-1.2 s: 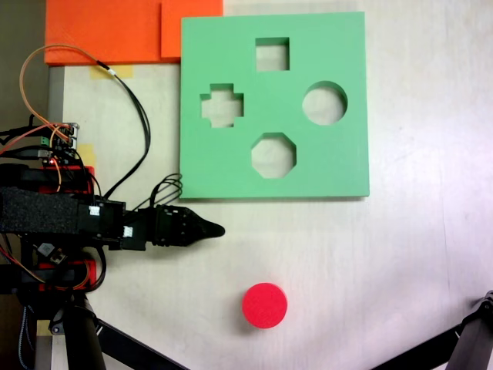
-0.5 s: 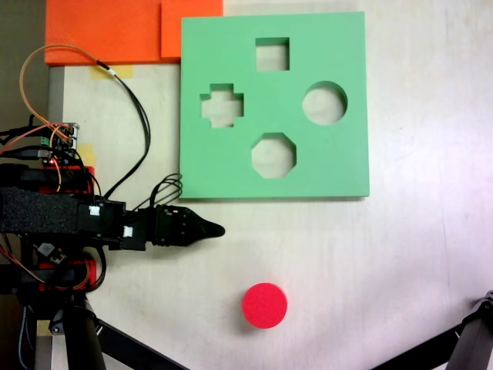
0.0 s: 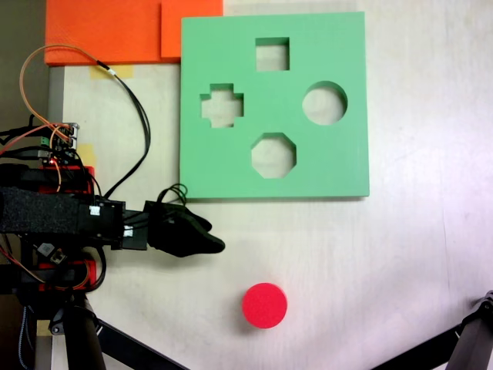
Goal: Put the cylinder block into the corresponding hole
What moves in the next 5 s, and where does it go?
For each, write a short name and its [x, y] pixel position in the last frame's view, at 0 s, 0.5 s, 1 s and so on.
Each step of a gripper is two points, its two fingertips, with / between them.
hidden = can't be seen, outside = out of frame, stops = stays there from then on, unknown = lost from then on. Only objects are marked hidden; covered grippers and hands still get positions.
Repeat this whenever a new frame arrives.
red cylinder block: [265, 305] [265, 305] [265, 306] [265, 307] [265, 308] [267, 312] [268, 316] [264, 295] [274, 222] [290, 146] [307, 120]
gripper: [225, 237]/[197, 227] [220, 282]/[223, 249] [218, 305]/[221, 259] [246, 330]/[255, 276] [270, 346]/[280, 292] [286, 339]/[292, 303] [280, 339]/[287, 303] [273, 329]/[284, 292] [282, 232]/[284, 199] [321, 124]/[305, 102] [348, 95]/[327, 79]

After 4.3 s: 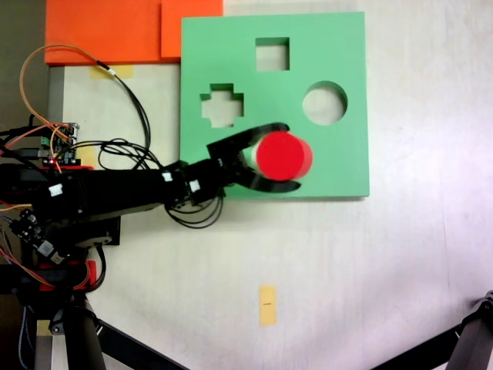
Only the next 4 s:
red cylinder block: [283, 156] [300, 130] [317, 104] [324, 97] stops
gripper: [304, 161]/[293, 134] [341, 97]/[321, 80] [351, 95]/[328, 80] [353, 95]/[329, 81] [342, 108]/[309, 90] [259, 120]/[245, 110] [256, 216]/[226, 214] [226, 229]/[198, 228] [218, 230]/[187, 229]

